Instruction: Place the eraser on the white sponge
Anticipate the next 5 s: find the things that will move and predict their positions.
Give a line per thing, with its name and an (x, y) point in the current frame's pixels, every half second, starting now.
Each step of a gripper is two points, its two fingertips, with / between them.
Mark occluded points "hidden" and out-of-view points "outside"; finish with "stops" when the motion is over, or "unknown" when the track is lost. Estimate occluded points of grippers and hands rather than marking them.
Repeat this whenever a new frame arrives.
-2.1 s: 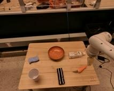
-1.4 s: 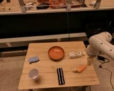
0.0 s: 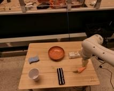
robot's right gripper: (83, 67)/(79, 54) (79, 68)/(74, 55) (75, 69)/(70, 57) (72, 71)/(65, 60) (69, 74)/(62, 63) (69, 76)/(60, 66) (68, 78)/(59, 69) (68, 79)/(58, 71) (68, 80)/(57, 72) (68, 80)/(57, 73) (66, 80)/(57, 74)

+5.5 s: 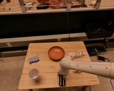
black eraser with white stripes: (62, 78) (62, 78) (63, 77) (64, 76) (64, 75) (64, 73) (63, 71) (62, 68) (59, 66) (56, 64) (54, 62)
robot's right gripper: (64, 80)/(58, 76) (62, 78)/(61, 78) (63, 78)/(62, 77) (63, 76)/(63, 76) (64, 75)/(63, 74) (64, 73)/(63, 73) (63, 71)/(62, 70) (61, 68)/(61, 68) (59, 66)/(58, 66) (57, 65)/(56, 64) (54, 63)/(54, 62)

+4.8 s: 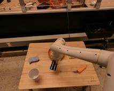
black eraser with white stripes: (55, 63) (53, 61) (50, 60) (48, 58) (46, 57) (44, 56) (41, 56) (38, 56) (37, 56) (35, 56) (34, 57)
robot's right gripper: (54, 63)/(54, 63) (52, 61)/(51, 61) (50, 60)/(49, 59) (48, 58)/(47, 58) (46, 57)/(46, 57) (44, 57)/(43, 56) (42, 56)/(41, 56) (38, 56)/(38, 56) (36, 56)/(35, 56) (35, 56)/(34, 56) (34, 56)/(33, 56)

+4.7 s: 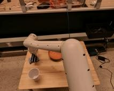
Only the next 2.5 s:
black eraser with white stripes: (34, 56) (33, 57) (33, 58) (33, 58) (33, 59) (32, 59)
robot's right gripper: (34, 56)/(33, 56) (34, 57)/(33, 56) (33, 57)/(32, 57) (33, 58)/(32, 58) stops

